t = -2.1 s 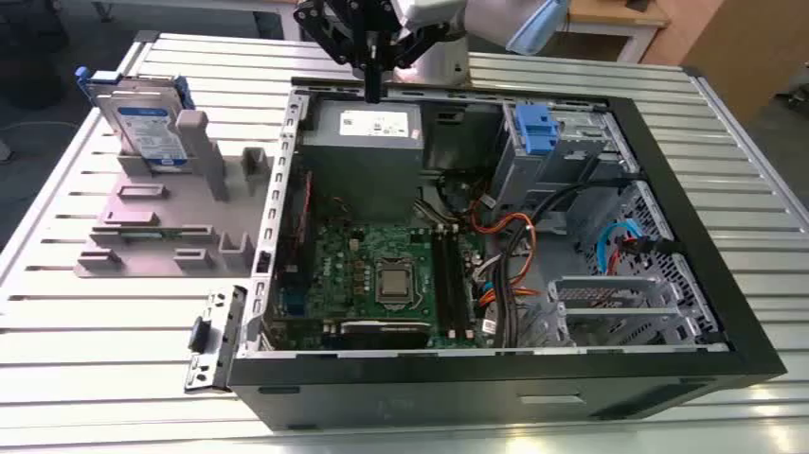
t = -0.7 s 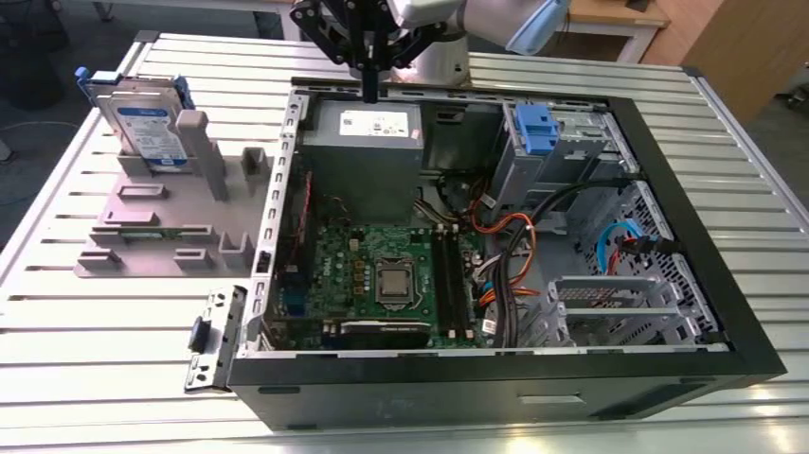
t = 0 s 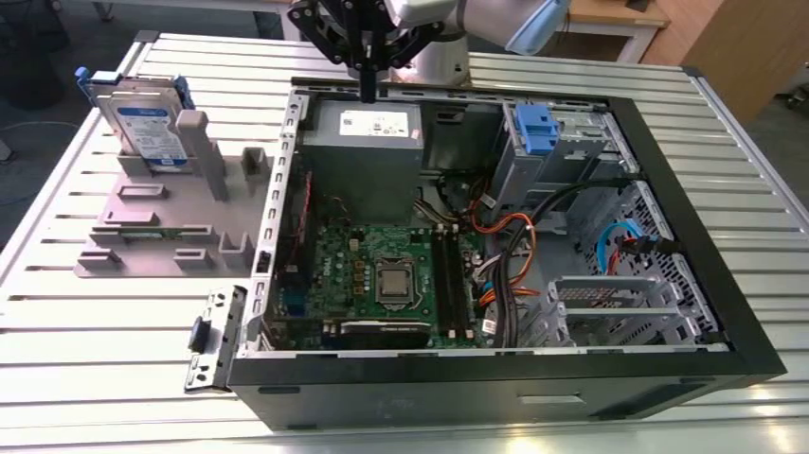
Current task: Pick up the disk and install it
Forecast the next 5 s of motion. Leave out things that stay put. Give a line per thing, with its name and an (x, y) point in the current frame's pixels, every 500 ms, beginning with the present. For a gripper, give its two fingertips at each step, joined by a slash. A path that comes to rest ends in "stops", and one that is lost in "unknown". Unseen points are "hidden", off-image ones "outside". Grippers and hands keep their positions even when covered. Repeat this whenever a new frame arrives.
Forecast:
gripper: (370, 97)/(370, 97) (367, 97)/(367, 97) (365, 97)/(365, 97) (363, 97)/(363, 97) (361, 97)/(360, 97) (358, 97)/(358, 97) (355, 97)/(355, 97) (353, 97)/(352, 97) (350, 97)/(350, 97) stops

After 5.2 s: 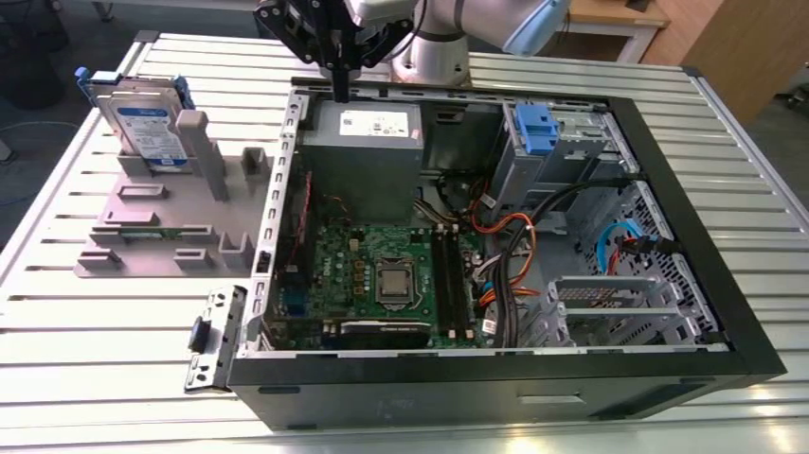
gripper: (345, 97)/(345, 97) (343, 97)/(343, 97) (341, 97)/(341, 97) (339, 97)/(339, 97) (337, 97)/(337, 97) (335, 96)/(335, 96) (334, 96)/(334, 96) (332, 96)/(332, 96) stops

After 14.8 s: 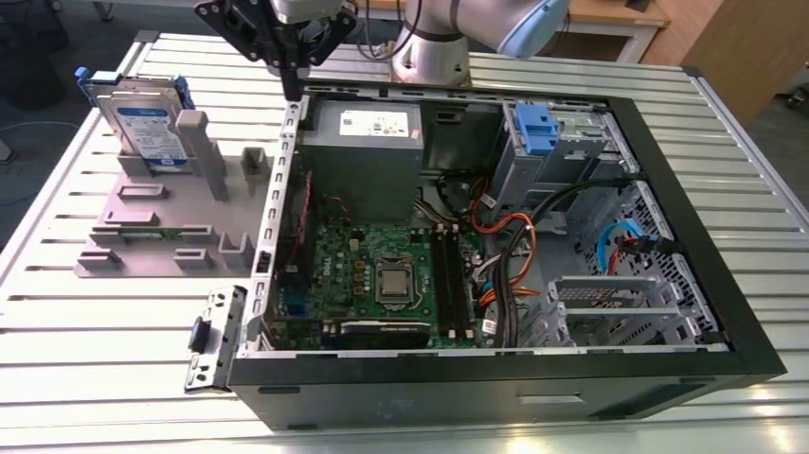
gripper: (297, 95)/(297, 95) (296, 95)/(296, 95) (293, 95)/(293, 95) (291, 95)/(291, 95) (289, 95)/(289, 95) (287, 95)/(287, 95) (285, 95)/(285, 95) stops

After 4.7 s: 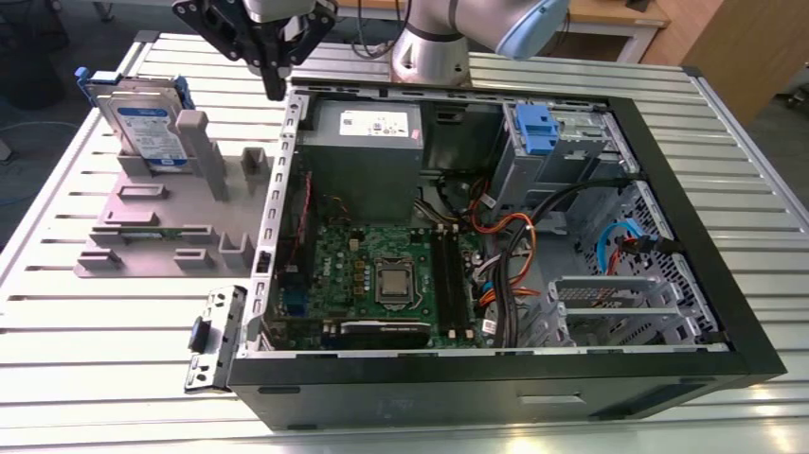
gripper: (280, 95)/(280, 95) (278, 95)/(278, 95) (276, 95)/(275, 95) (273, 95)/(273, 95) (271, 95)/(271, 95) (269, 95)/(269, 95) (267, 95)/(267, 95) (265, 94)/(265, 94) stops

